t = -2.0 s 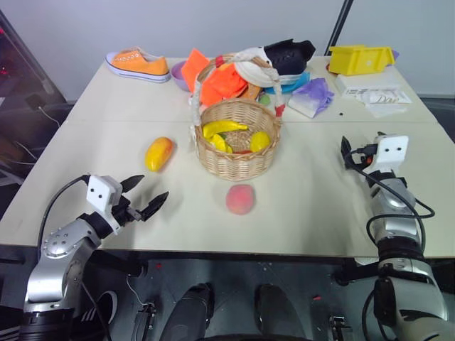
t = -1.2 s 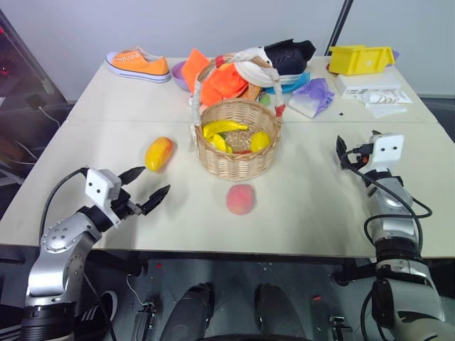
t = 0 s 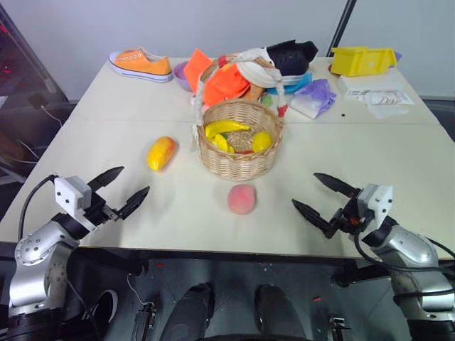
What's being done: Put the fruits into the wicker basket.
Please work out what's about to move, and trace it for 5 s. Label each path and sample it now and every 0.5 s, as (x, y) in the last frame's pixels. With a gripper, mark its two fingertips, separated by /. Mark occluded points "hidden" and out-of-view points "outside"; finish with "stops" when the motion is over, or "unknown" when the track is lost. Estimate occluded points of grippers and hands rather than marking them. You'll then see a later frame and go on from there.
pink peach: (240, 199) (240, 199) (240, 199) (241, 197) (243, 191) (249, 158) (233, 122) (241, 134) stops
left gripper: (124, 167)/(150, 186) (139, 177)/(160, 201) (155, 188)/(171, 219) (155, 186)/(173, 215) (155, 185)/(173, 214) (147, 167)/(170, 192) (143, 152)/(169, 171) (138, 148)/(166, 162) (133, 139)/(163, 150) (138, 139)/(169, 148) (149, 146)/(176, 156)
right gripper: (291, 199)/(314, 173) (262, 208)/(275, 177) (234, 213)/(237, 178) (230, 208)/(235, 179) (232, 200)/(238, 175) (237, 167)/(248, 140) (217, 131)/(234, 103) (234, 161)/(252, 130) (256, 198)/(273, 166) (256, 204)/(272, 171) (252, 203)/(267, 170)

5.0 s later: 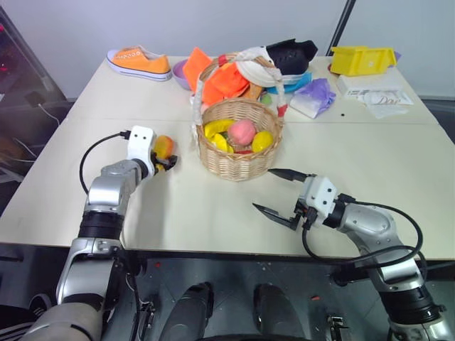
pink peach: (243, 132) (245, 132) (246, 133) (245, 133) (244, 132) (243, 132) (243, 132) (243, 131) (298, 126) (400, 128) (390, 137)
yellow-orange mango: (161, 152) (190, 138) (220, 124) (225, 119) (222, 125) (223, 128) (223, 126) (223, 124) (277, 115) (379, 107) (375, 115)
wicker basket: (237, 131) (237, 131) (237, 131) (237, 131) (237, 131) (238, 131) (238, 130) (238, 129) (299, 121) (392, 119) (385, 129)
yellow banana: (223, 127) hidden hidden hidden hidden (223, 127) (223, 126) (223, 125) (276, 117) (372, 109) (369, 115)
yellow lemon: (263, 142) (263, 142) (263, 142) (263, 142) (263, 142) (263, 142) (262, 142) (262, 142) (316, 141) (410, 145) (399, 153)
yellow starfruit: (222, 145) (223, 145) (225, 146) (224, 146) (223, 146) (222, 145) (221, 144) (221, 143) (274, 134) (365, 126) (360, 131)
left gripper: (149, 146)/(176, 156) (179, 134)/(205, 145) (209, 122)/(234, 134) (202, 123)/(226, 138) (182, 138)/(204, 162) (155, 154)/(178, 180) (154, 155)/(178, 180) (154, 156)/(177, 180) (167, 150)/(188, 174) (188, 144)/(206, 170) (190, 144)/(207, 169)
right gripper: (252, 203)/(267, 170) (255, 193)/(272, 160) (258, 182)/(278, 151) (265, 168)/(287, 140) (274, 151)/(300, 128) (280, 130)/(307, 114) (275, 118)/(295, 110) (271, 105)/(282, 106) (342, 100)/(358, 102) (441, 112)/(454, 112) (424, 121)/(448, 121)

